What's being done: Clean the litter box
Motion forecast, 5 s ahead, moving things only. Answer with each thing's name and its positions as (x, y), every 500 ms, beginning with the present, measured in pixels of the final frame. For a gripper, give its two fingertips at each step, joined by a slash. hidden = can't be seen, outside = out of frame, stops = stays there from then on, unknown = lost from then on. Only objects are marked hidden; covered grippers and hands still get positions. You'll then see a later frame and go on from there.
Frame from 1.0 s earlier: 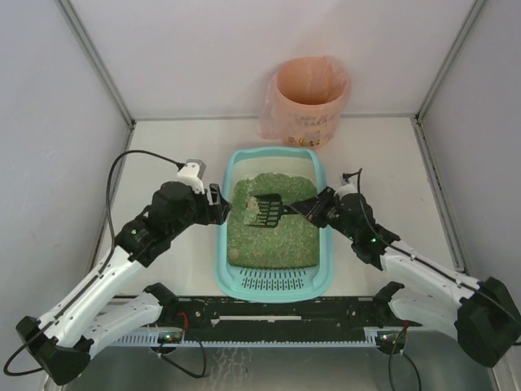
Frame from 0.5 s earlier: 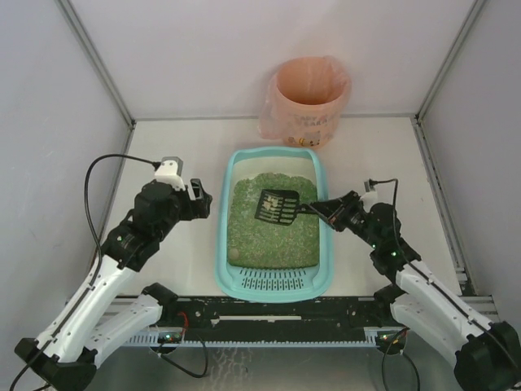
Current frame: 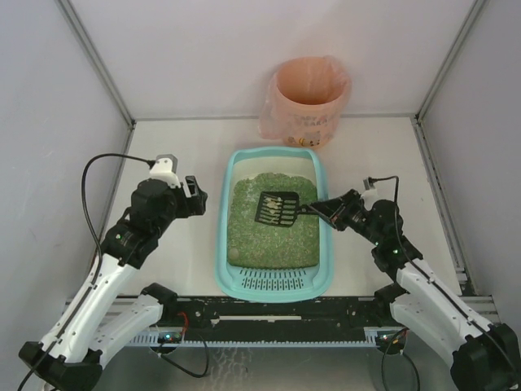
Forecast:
black slotted litter scoop: (286, 209) (285, 207) (285, 205) (291, 162) (317, 110) (329, 80) (325, 70) hidden (311, 127) (291, 210) (291, 222)
small beige litter clump: (273, 204) (277, 204) (271, 209) (274, 167) (304, 111) hidden hidden hidden hidden hidden hidden
robot's right gripper: (312, 204)/(312, 205) (313, 200)/(314, 201) (312, 199)/(313, 200) (316, 173)/(317, 175) (340, 103)/(341, 104) (352, 60)/(353, 61) (311, 61)/(313, 61) (315, 74)/(317, 73) (328, 133)/(329, 133) (302, 203)/(303, 203) (295, 215)/(296, 215)

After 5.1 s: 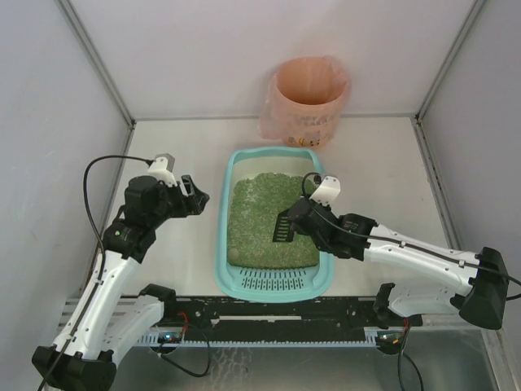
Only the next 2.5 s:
black slotted litter scoop: (291, 226) (291, 230) (295, 243) (291, 250) stops
robot's left gripper: (188, 198)/(207, 196) (188, 198)/(207, 196) (187, 198)/(207, 196) (183, 197)/(203, 194) (164, 201)/(192, 197) (142, 215)/(172, 208)
robot's right gripper: (294, 216)/(300, 217) (299, 222)/(307, 224) (317, 231)/(326, 233) (324, 211)/(346, 215) (369, 184)/(393, 197) (375, 201)/(403, 206)

